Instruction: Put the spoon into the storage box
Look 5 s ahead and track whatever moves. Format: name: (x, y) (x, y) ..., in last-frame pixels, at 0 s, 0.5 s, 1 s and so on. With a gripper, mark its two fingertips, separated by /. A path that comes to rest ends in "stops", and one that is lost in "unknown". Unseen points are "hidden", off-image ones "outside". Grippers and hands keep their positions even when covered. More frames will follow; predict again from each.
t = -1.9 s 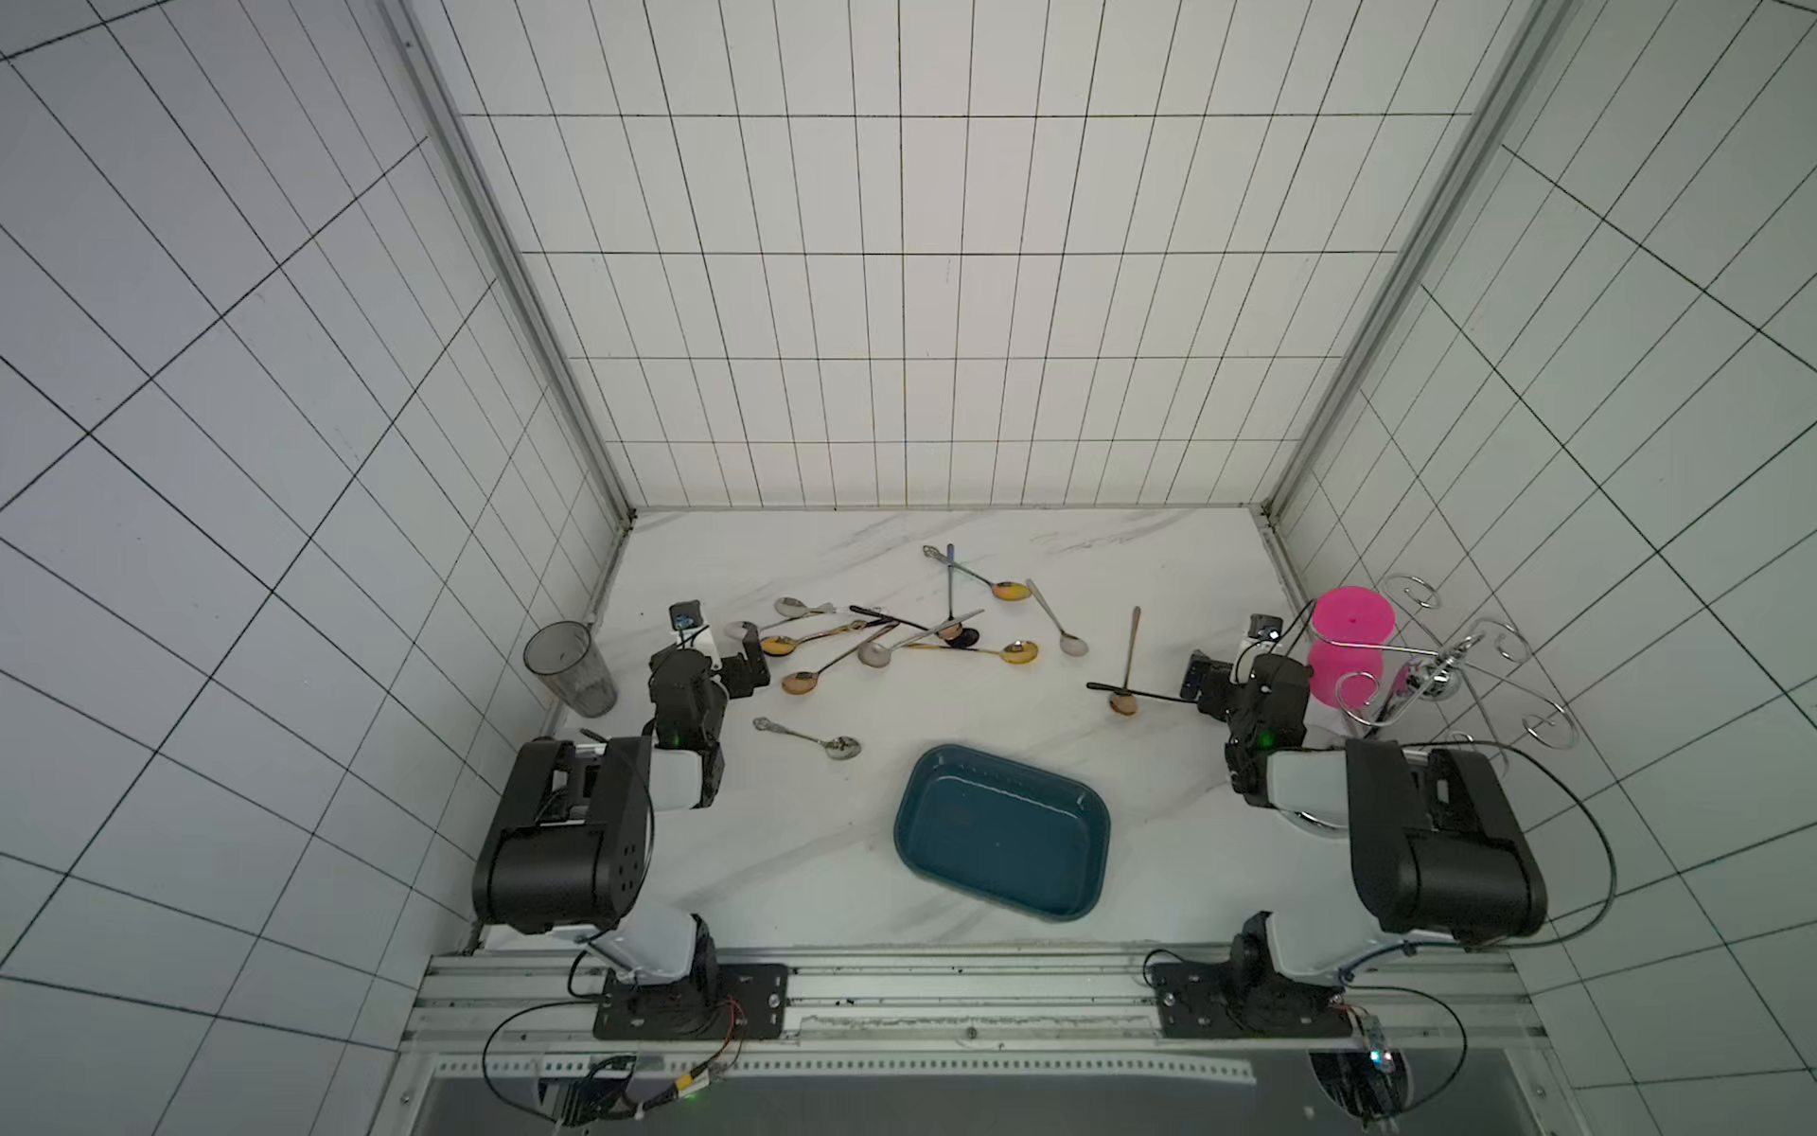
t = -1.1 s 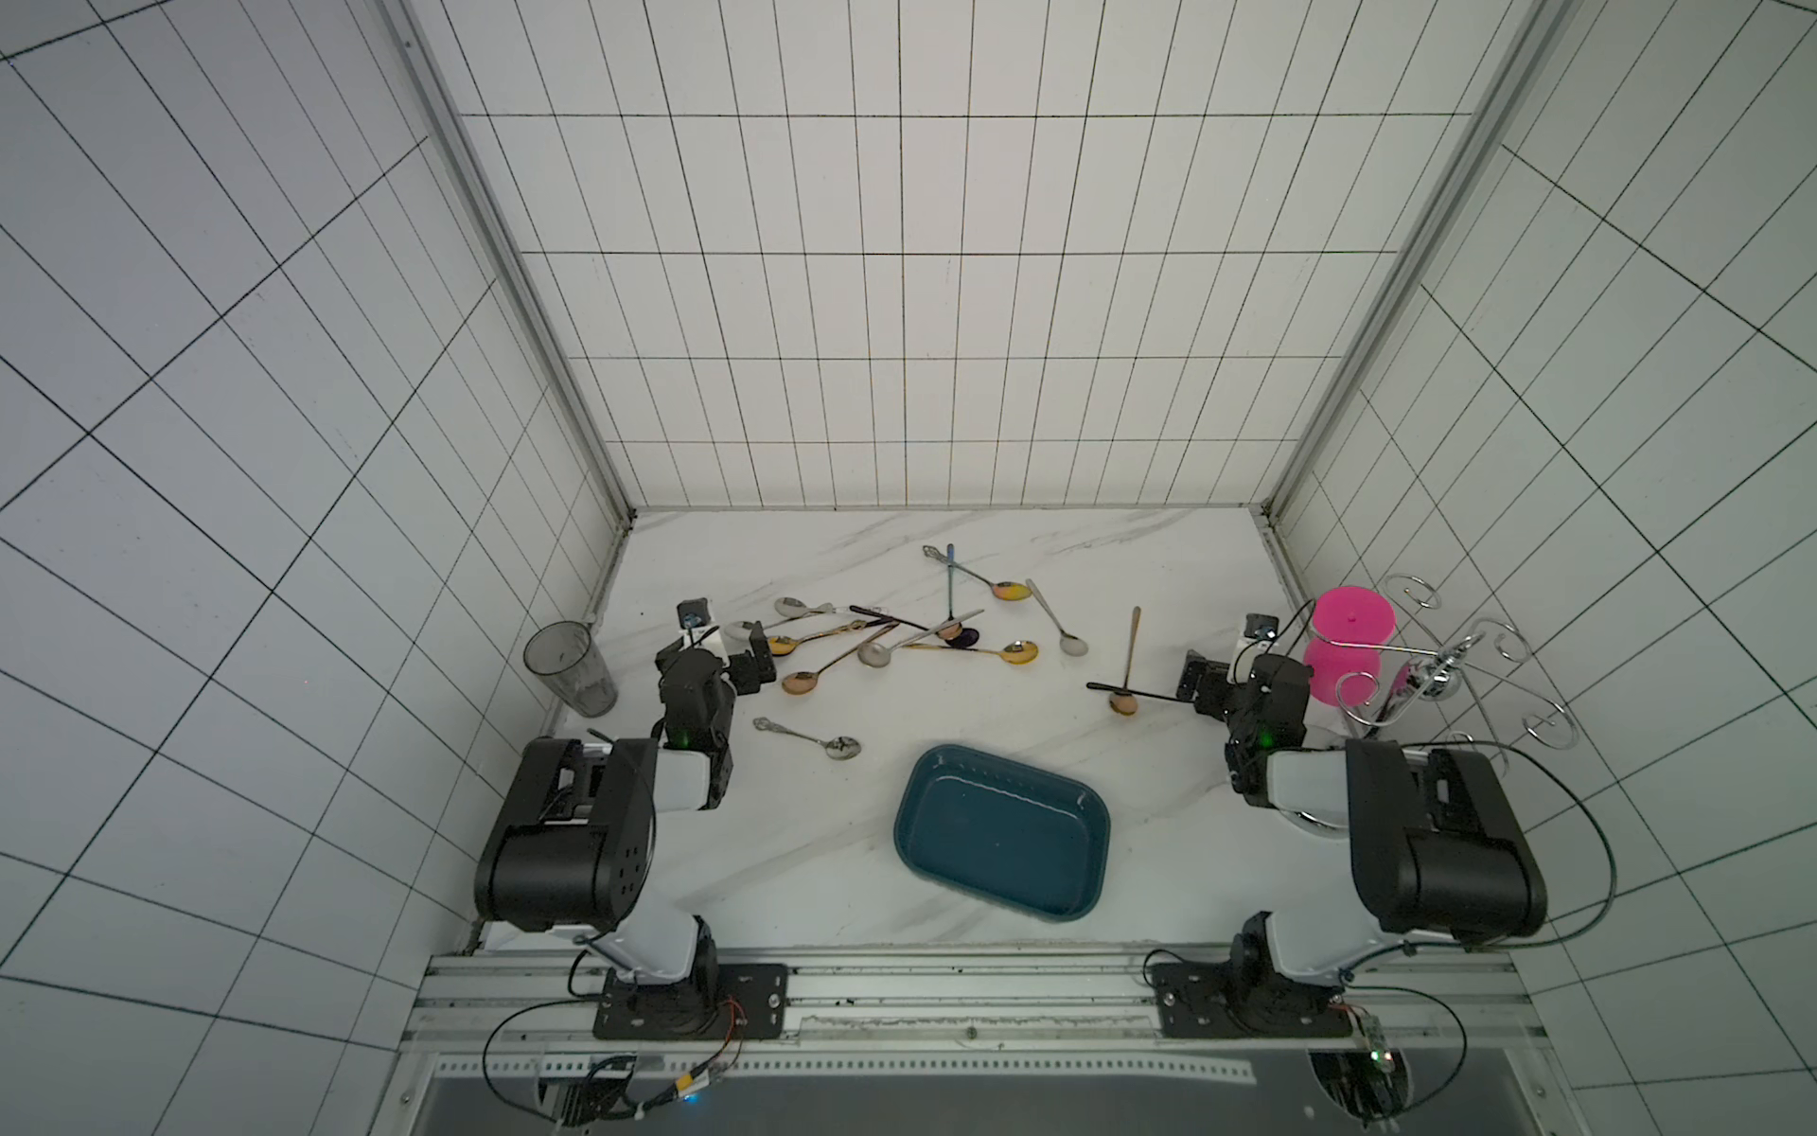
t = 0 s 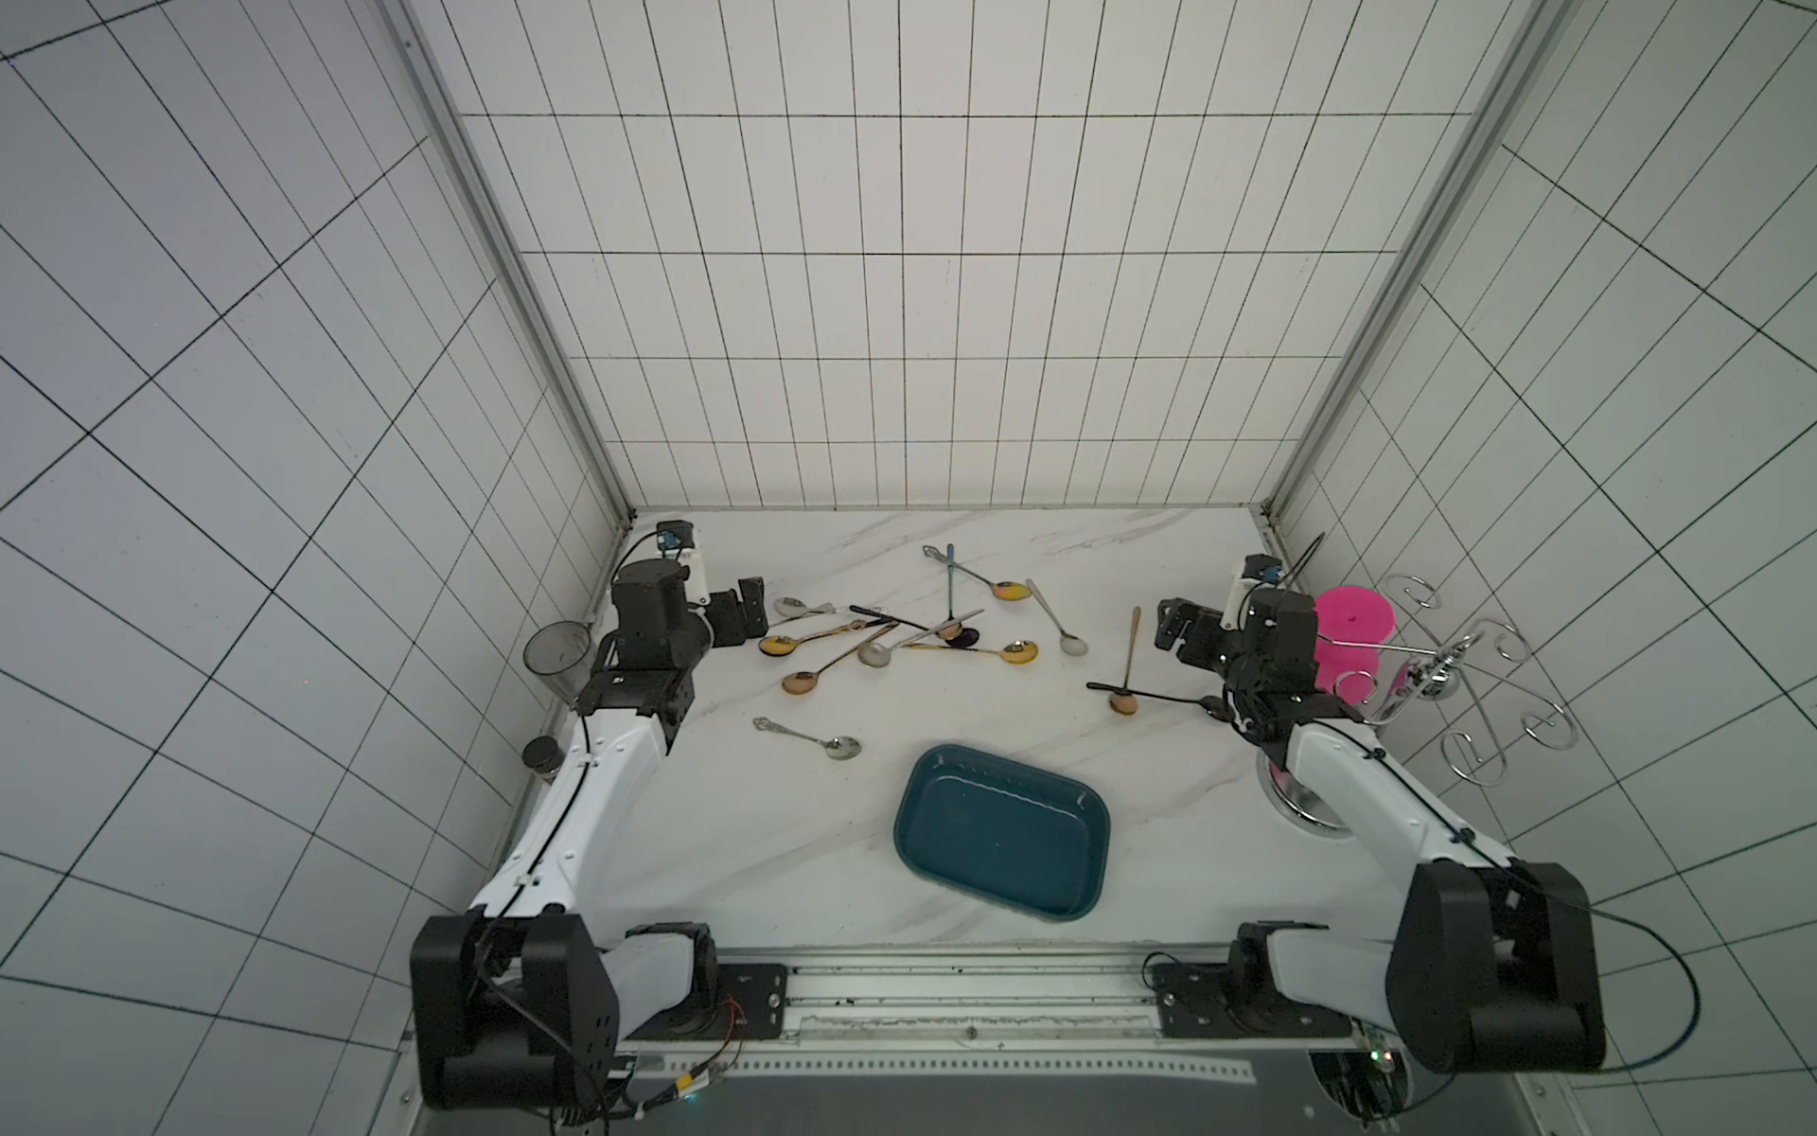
teal storage box: (1002, 832) (1002, 832) (1002, 832) (1002, 832) (984, 823) (982, 789) (1016, 719) (1053, 696) (1069, 691) (1059, 675) (1040, 646)
purple spoon: (920, 625) (920, 625) (920, 625) (920, 625) (920, 625) (920, 625) (920, 625) (920, 625) (920, 625) (913, 646) (902, 682)
long silver spoon: (914, 639) (914, 639) (914, 639) (914, 639) (914, 639) (914, 639) (914, 639) (914, 639) (914, 639) (916, 654) (919, 678)
robot's left gripper: (686, 592)/(757, 584) (694, 618)/(762, 610) (698, 620)/(765, 613) (700, 618)/(766, 611) (700, 619)/(766, 612) (700, 620)/(766, 613) (752, 590)/(816, 606) (883, 588)/(927, 609) (909, 600)/(919, 604) (914, 621)/(920, 624) (905, 683)/(911, 686)
robot's right gripper: (1160, 605)/(1224, 624) (1069, 632)/(1133, 628) (1008, 687)/(1066, 658) (986, 777)/(1026, 735) (1003, 782)/(1011, 772) (1015, 756)/(1018, 753) (1055, 695)/(1059, 694) (1111, 678)/(1116, 678) (1117, 681)/(1122, 681) stops

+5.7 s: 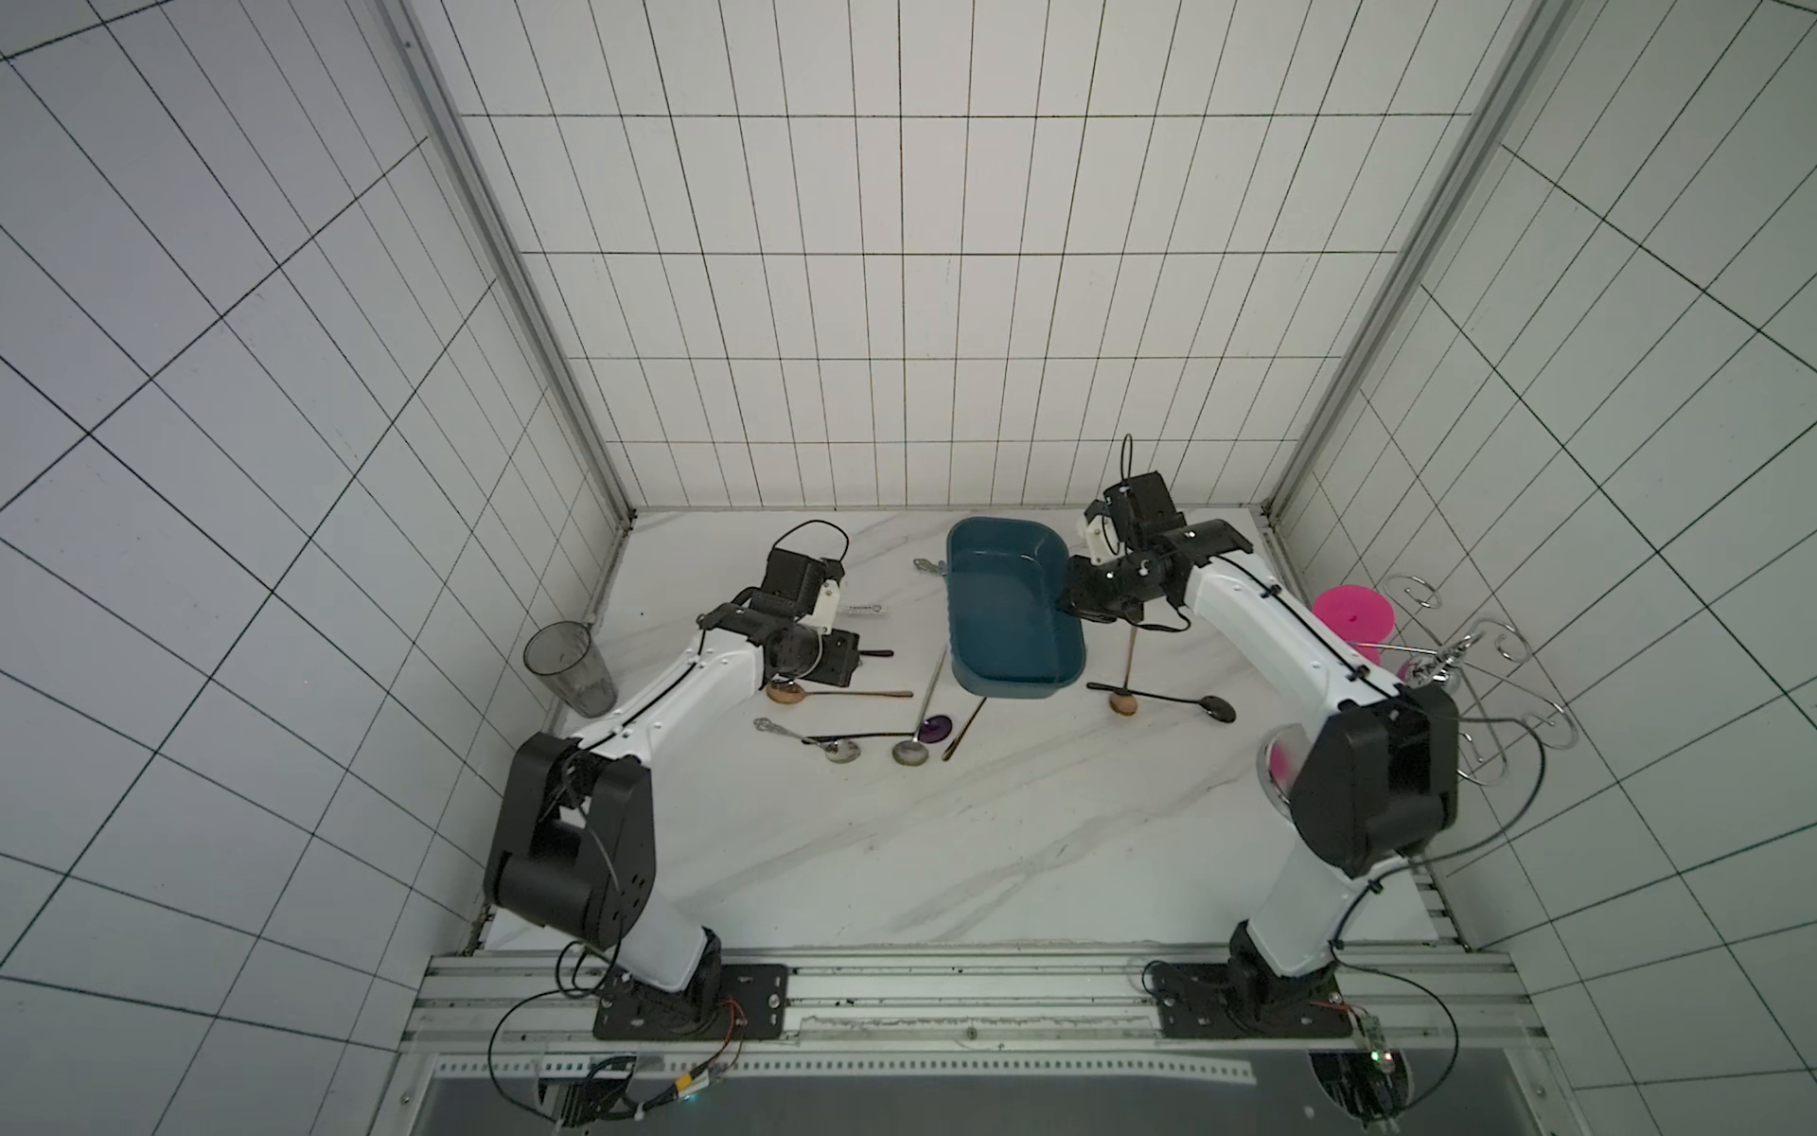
teal storage box: (1014, 605) (903, 588) (911, 598) (945, 611) (1025, 622) (985, 616) (923, 579) (952, 598) (984, 616) (977, 621) (968, 630)
gold spoon with ornate silver handle: (974, 579) (991, 582) (991, 582) hidden (1008, 594) hidden (1025, 588) hidden hidden hidden hidden
long gold spoon: (985, 699) (985, 699) (985, 699) (985, 699) (1031, 716) stops
copper spoon with blue handle: hidden (960, 611) (960, 611) hidden (1062, 613) stops
robot's left gripper: (818, 655)/(855, 662) (723, 626)/(786, 622) (708, 622)/(775, 615) stops
robot's right gripper: (1056, 606)/(1061, 607) (947, 588)/(951, 590) (945, 603)/(948, 605) (988, 620)/(992, 621) (1064, 629)/(1068, 630) (1024, 618)/(1028, 620) (957, 595)/(960, 597) (990, 608)/(993, 610) (1033, 624)/(1037, 625) (1009, 605)/(1013, 605) (1011, 622)/(1019, 623)

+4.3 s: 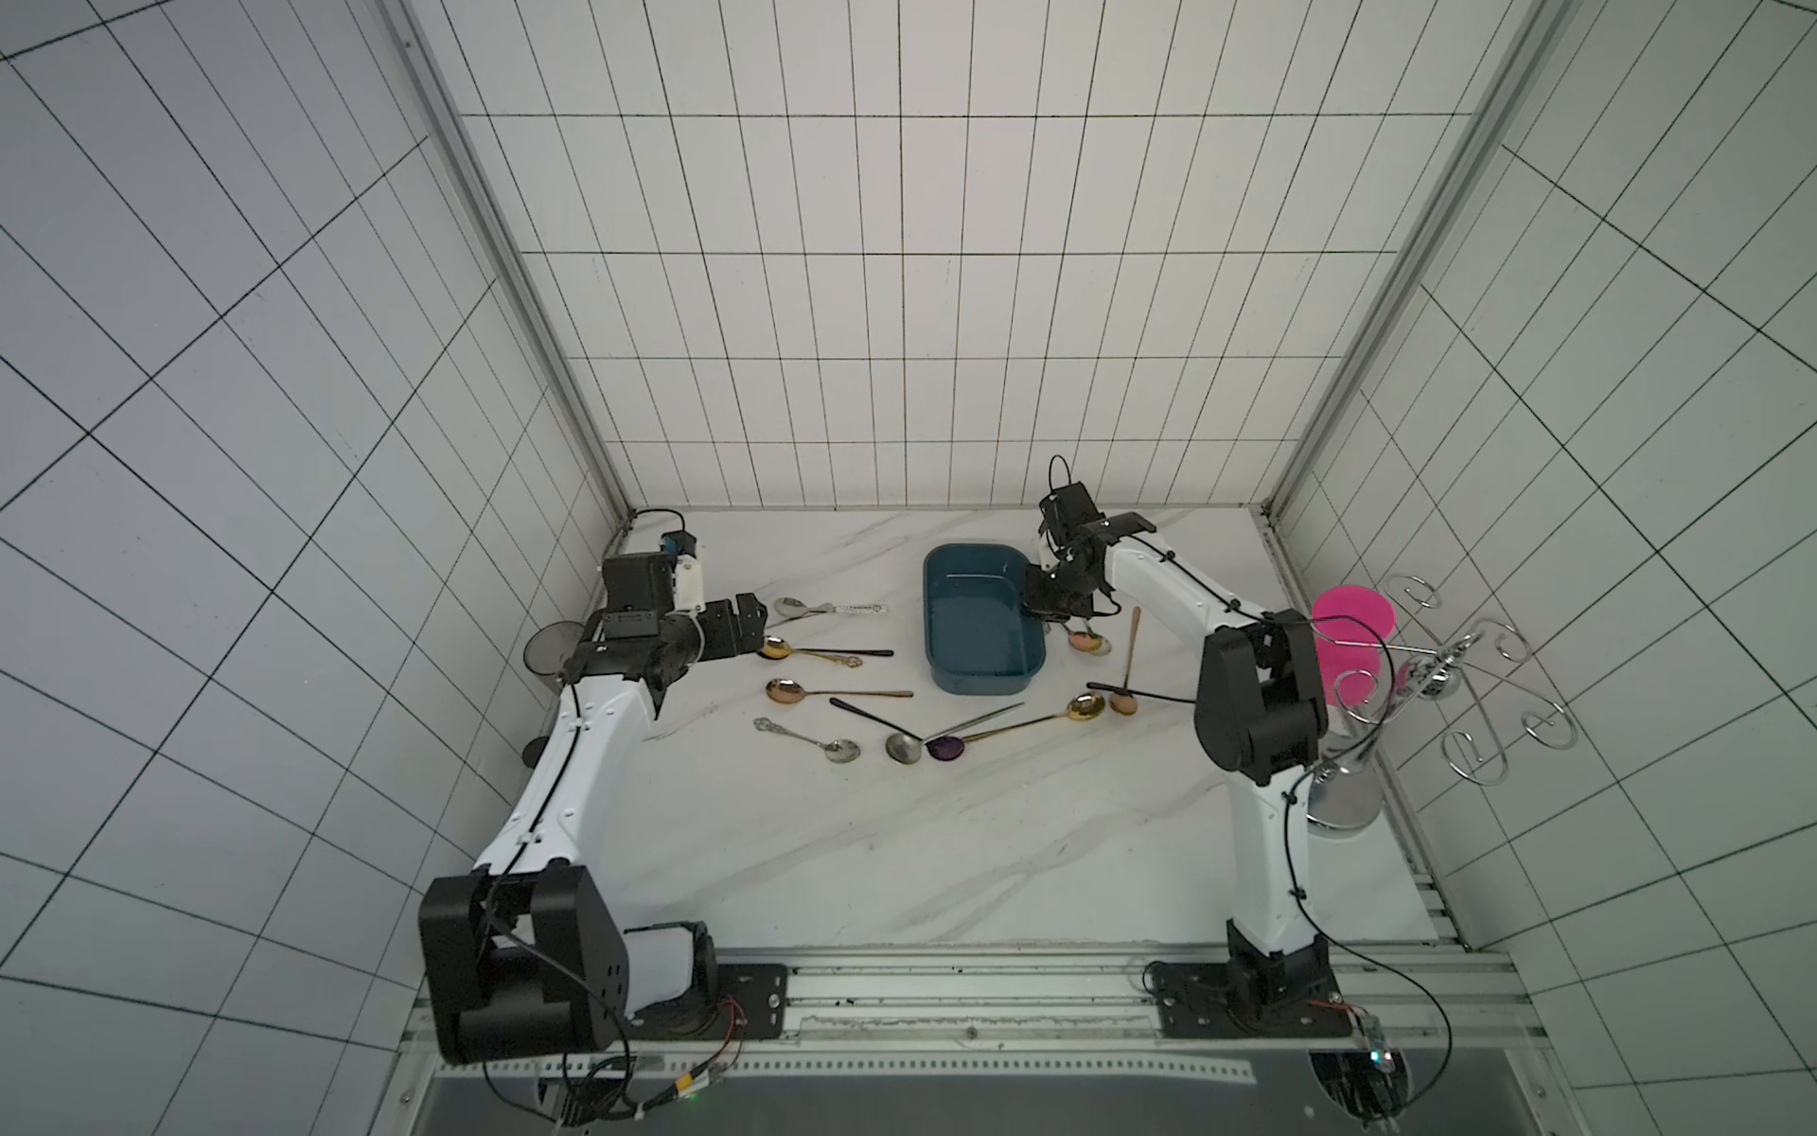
gold spoon with ornate silver handle: hidden hidden hidden (1053, 582) (1053, 582) (1054, 582) (1056, 582) (1068, 575) (1023, 567) (963, 585) (944, 611)
robot's right gripper: (1025, 614)/(1029, 615) (1013, 622)/(1018, 623) (1020, 609)/(1035, 611) (1053, 561)/(1075, 566) (1051, 584)/(1071, 588) (1050, 585)/(1064, 588) (1058, 586)/(1061, 587) (1068, 583)/(1071, 583) (1032, 565)/(1035, 565) (955, 593)/(958, 593) (945, 634)/(947, 634)

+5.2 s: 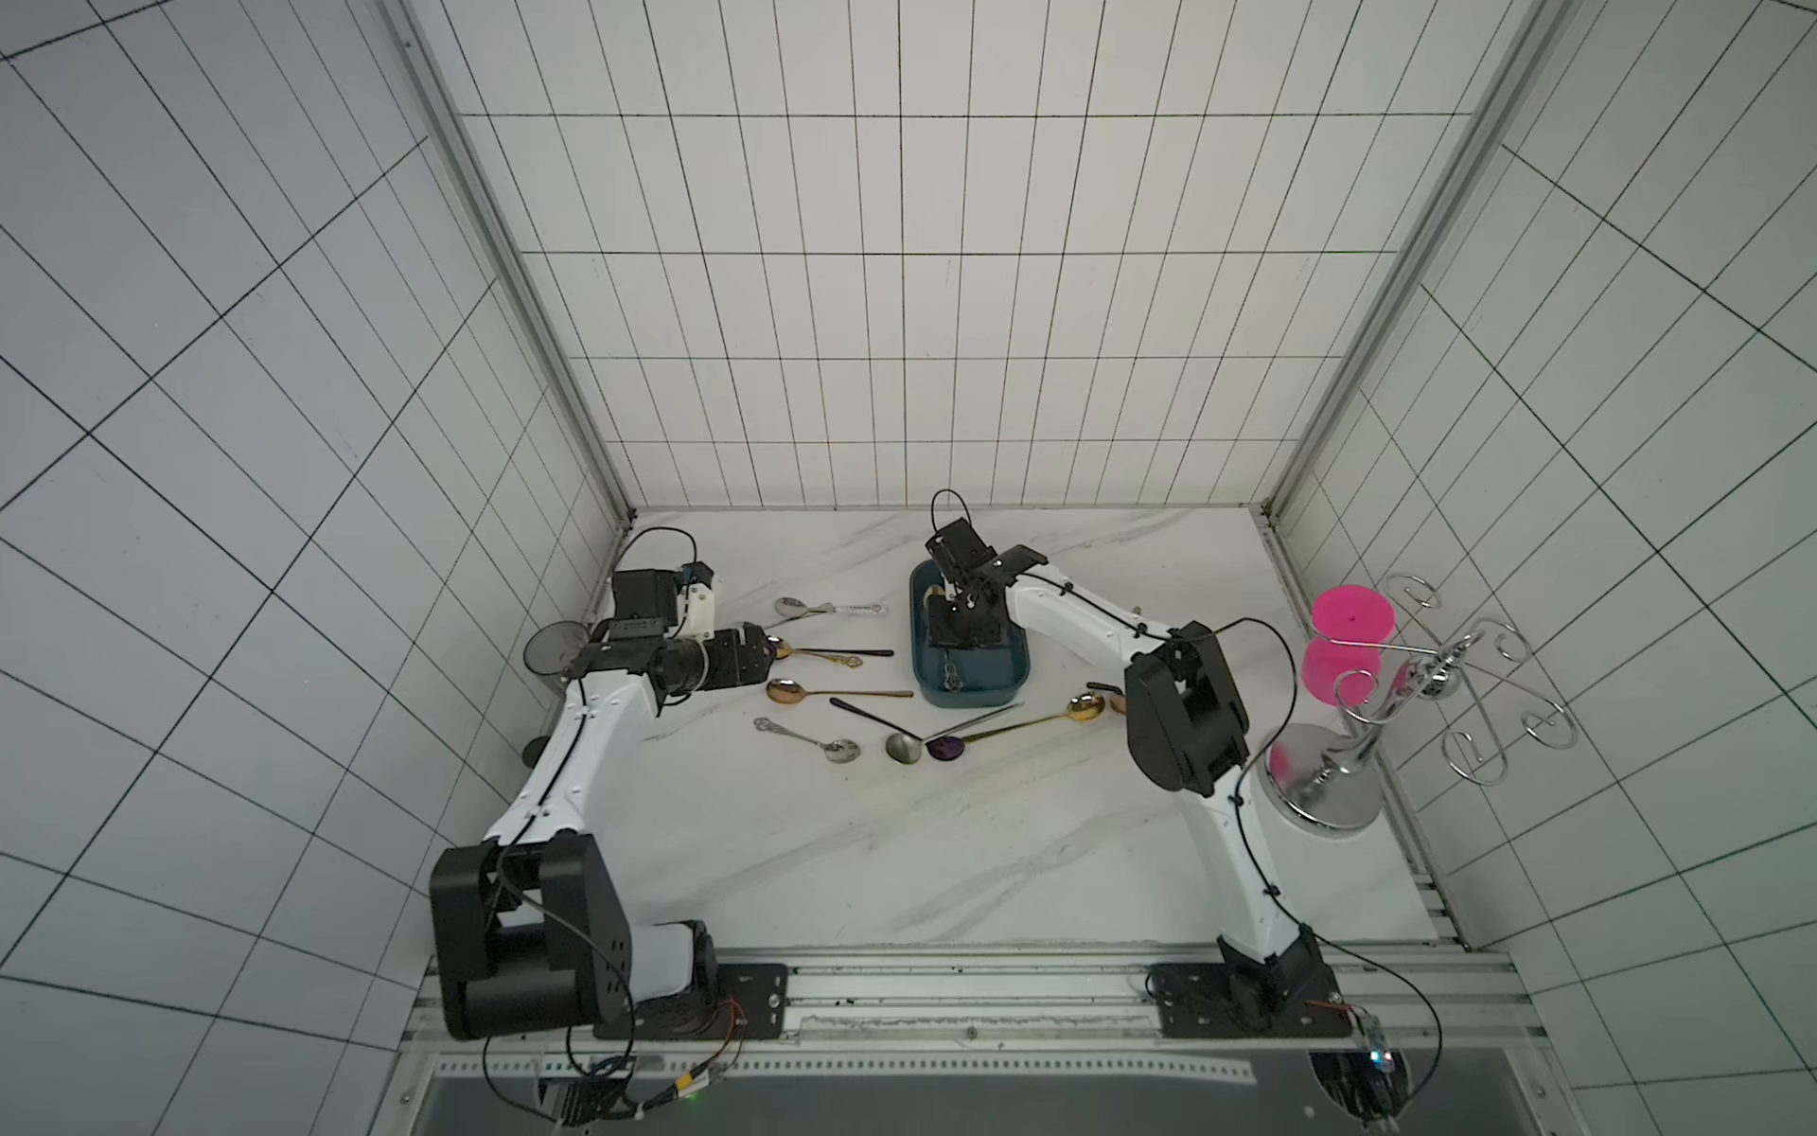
long copper spoon: (835, 693) (835, 693) (835, 693) (835, 693) (835, 693) (835, 693) (836, 693) (842, 690) (831, 660) (841, 617) (890, 653)
robot's left gripper: (713, 662)/(773, 653) (727, 676)/(780, 664) (740, 690)/(783, 676) (752, 699)/(786, 684) (760, 700)/(786, 687) (763, 699)/(786, 688) (774, 698)/(784, 692) (783, 695)/(784, 694) (771, 644)/(772, 644) (777, 584)/(777, 584) (842, 605)/(843, 606)
robot's right gripper: (942, 638)/(945, 638) (937, 647)/(944, 647) (949, 613)/(965, 614) (1014, 589)/(1053, 590) (1075, 571)/(1150, 569) (1096, 563)/(1174, 560) (1096, 567)/(1174, 563) (1088, 573)/(1163, 567) (1044, 598)/(1107, 577) (932, 639)/(969, 578) (892, 634)/(912, 605)

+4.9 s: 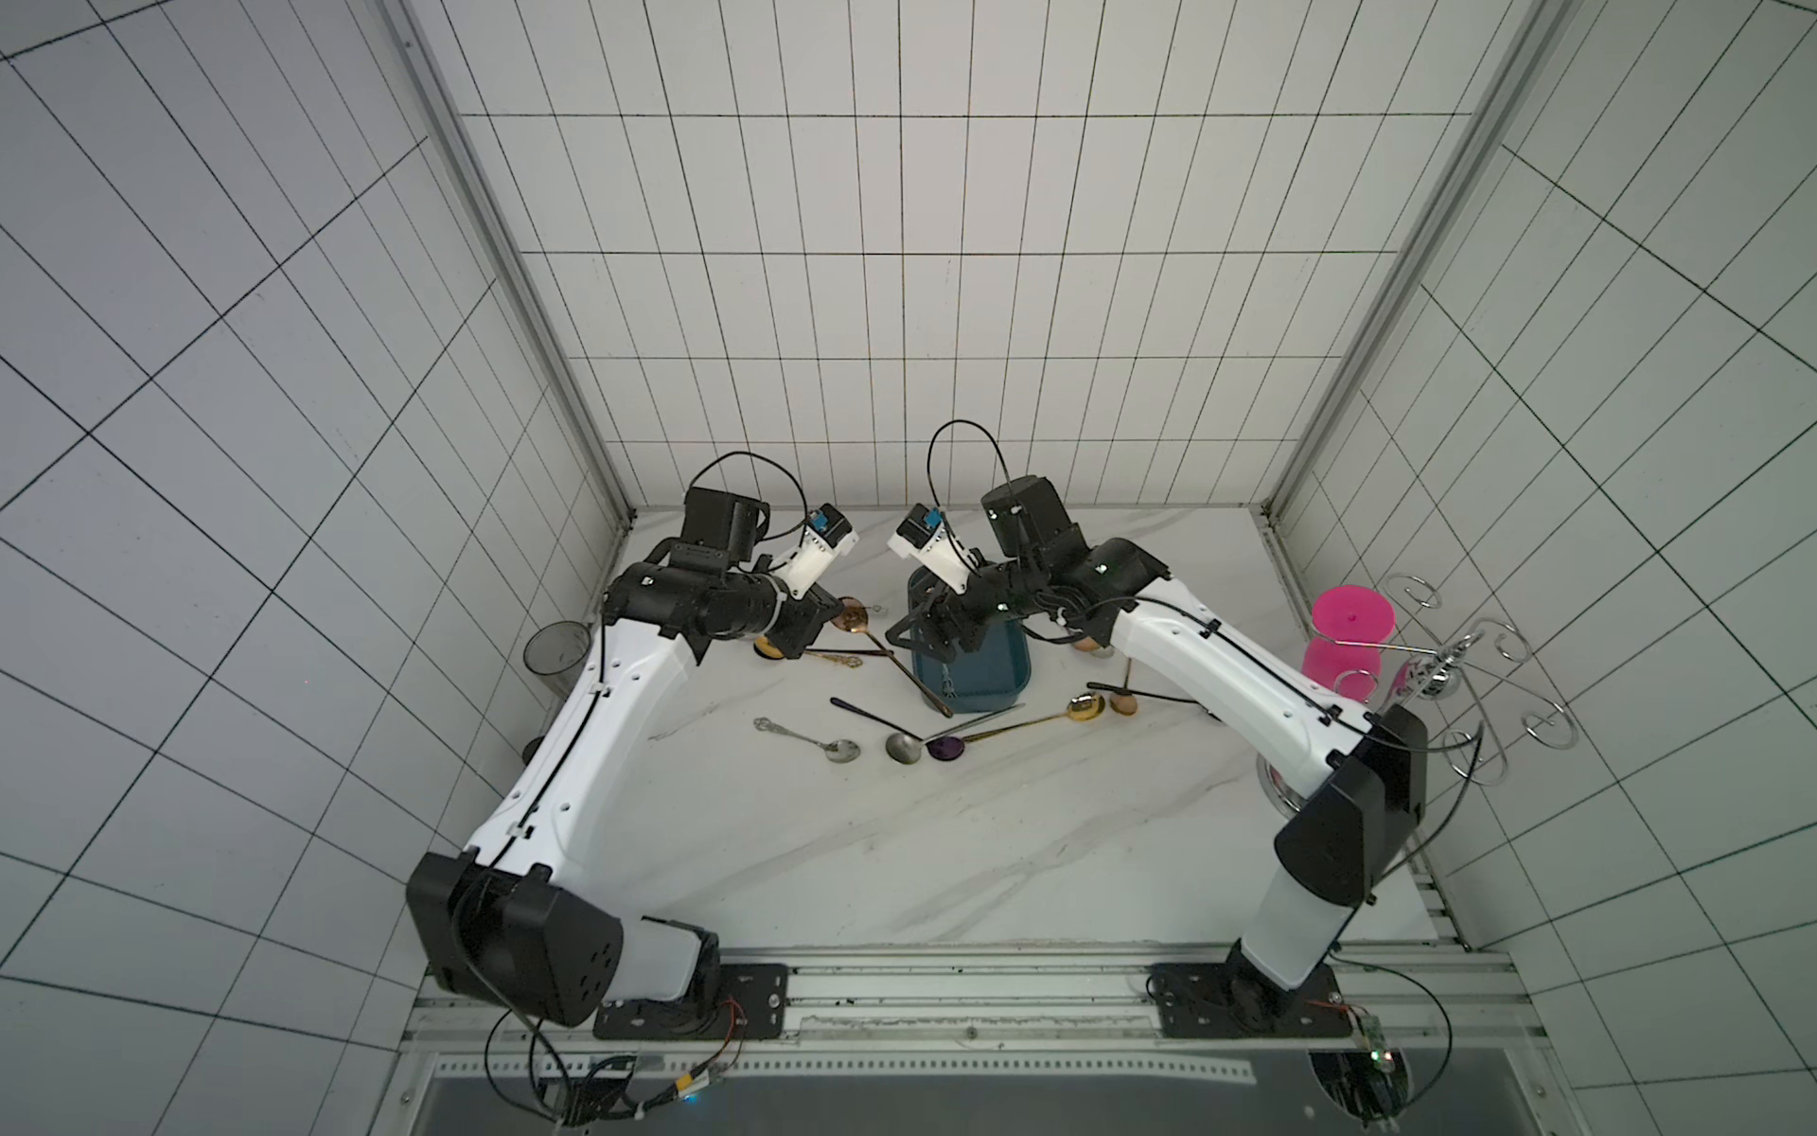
long copper spoon: (889, 653) (896, 653) (904, 653) (924, 640) (962, 615) (957, 619) (944, 624) stops
robot's left gripper: (838, 609)/(838, 609) (855, 602)/(855, 603) (856, 602)/(857, 602) (836, 570)/(871, 605) (750, 586)/(810, 592) (720, 612)/(781, 599) (717, 611)/(777, 596) (714, 610)/(775, 595) (705, 611)/(764, 589) (712, 628)/(766, 599) (726, 657)/(771, 622)
robot's right gripper: (890, 635)/(915, 594) (899, 637)/(913, 624) (889, 653)/(894, 648) (905, 641)/(906, 640) (958, 603)/(959, 603) (952, 610)/(954, 610) (938, 614)/(940, 614) (924, 621)/(929, 622) (933, 607)/(947, 610) (979, 583)/(1006, 584) (1041, 577)/(1090, 570)

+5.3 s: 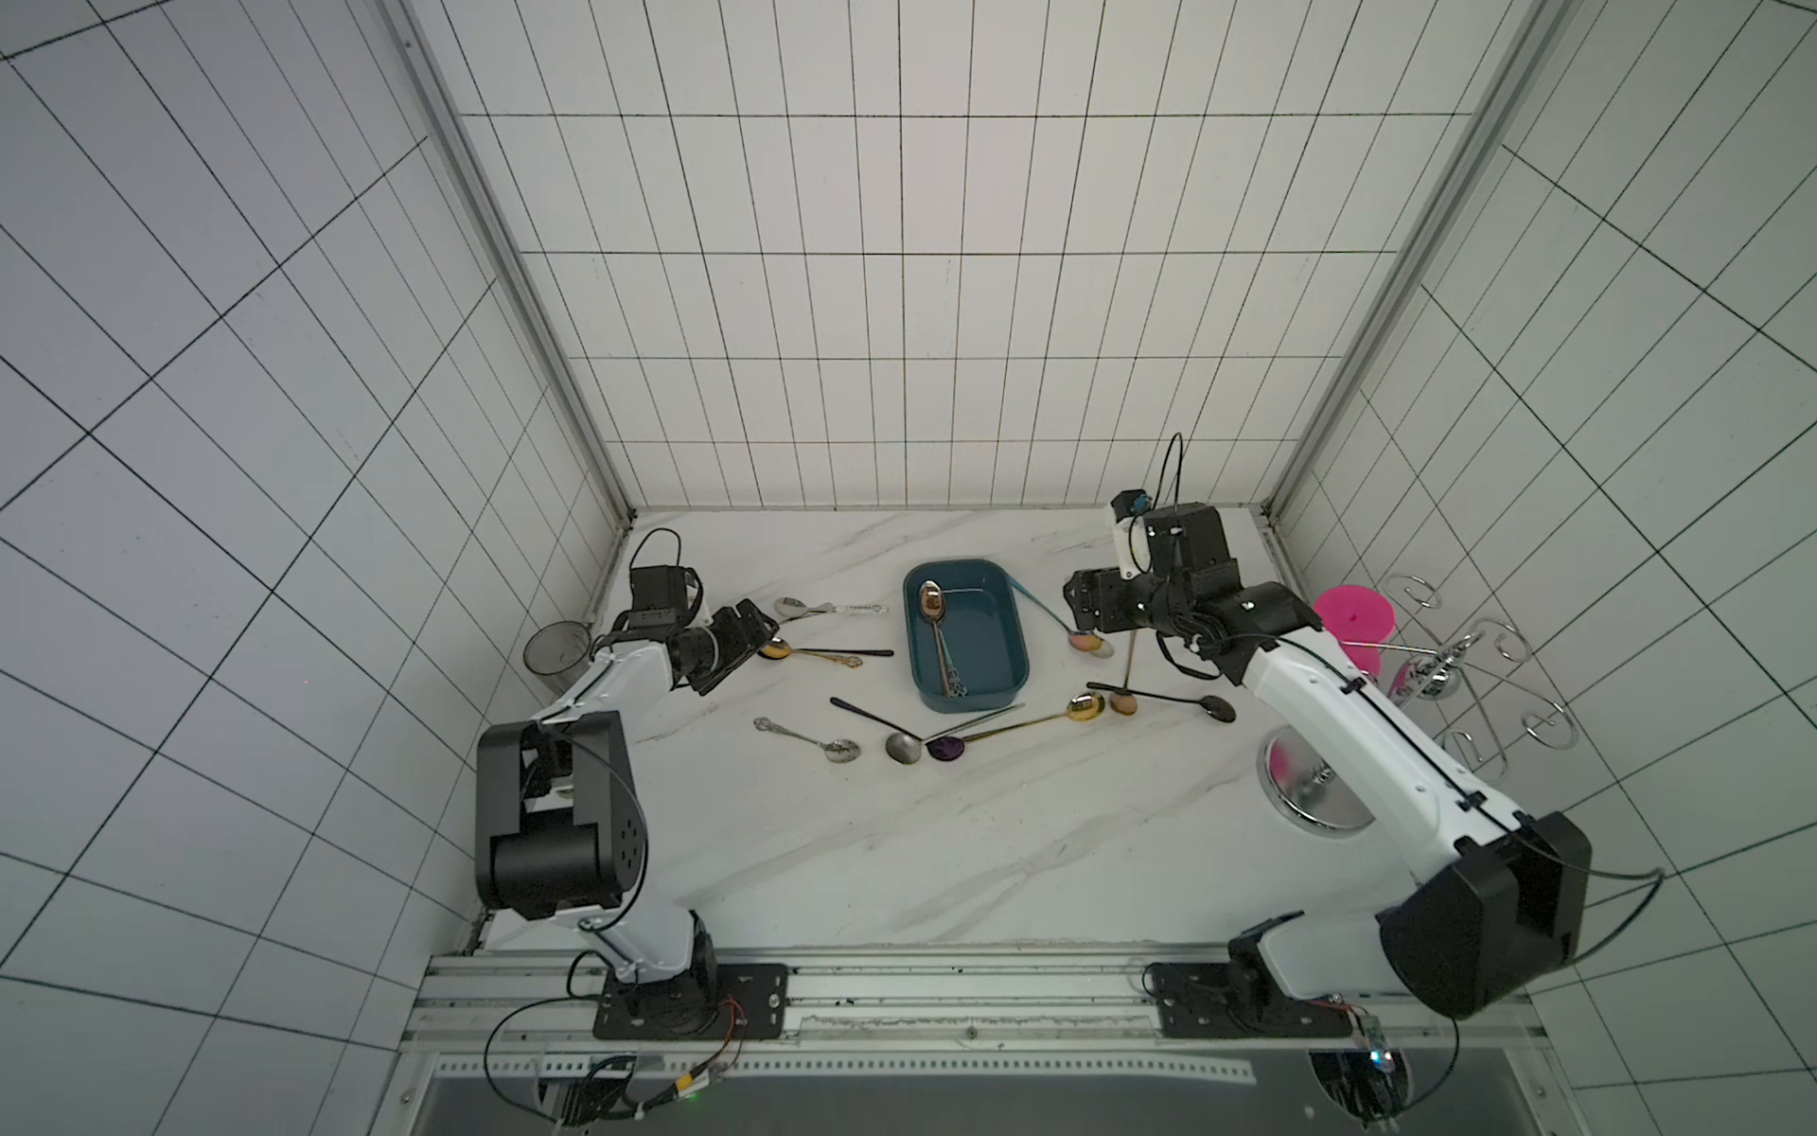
robot's left gripper: (734, 662)/(775, 627) (747, 660)/(782, 626) (757, 658)/(781, 634) (762, 654)/(780, 636) (765, 652)/(778, 639) (769, 651)/(772, 647) (769, 657)/(771, 655) (765, 648)/(767, 647) (755, 659)/(776, 640) (757, 629)/(777, 613) (773, 648)/(791, 636)
robot's right gripper: (1068, 590)/(1126, 583) (1085, 600)/(1156, 589) (1092, 598)/(1164, 588) (1088, 606)/(1158, 596) (1085, 611)/(1154, 602) (1082, 612)/(1151, 603) (1081, 613)/(1150, 604) (1066, 622)/(1132, 613) (1056, 627)/(1117, 619) stops

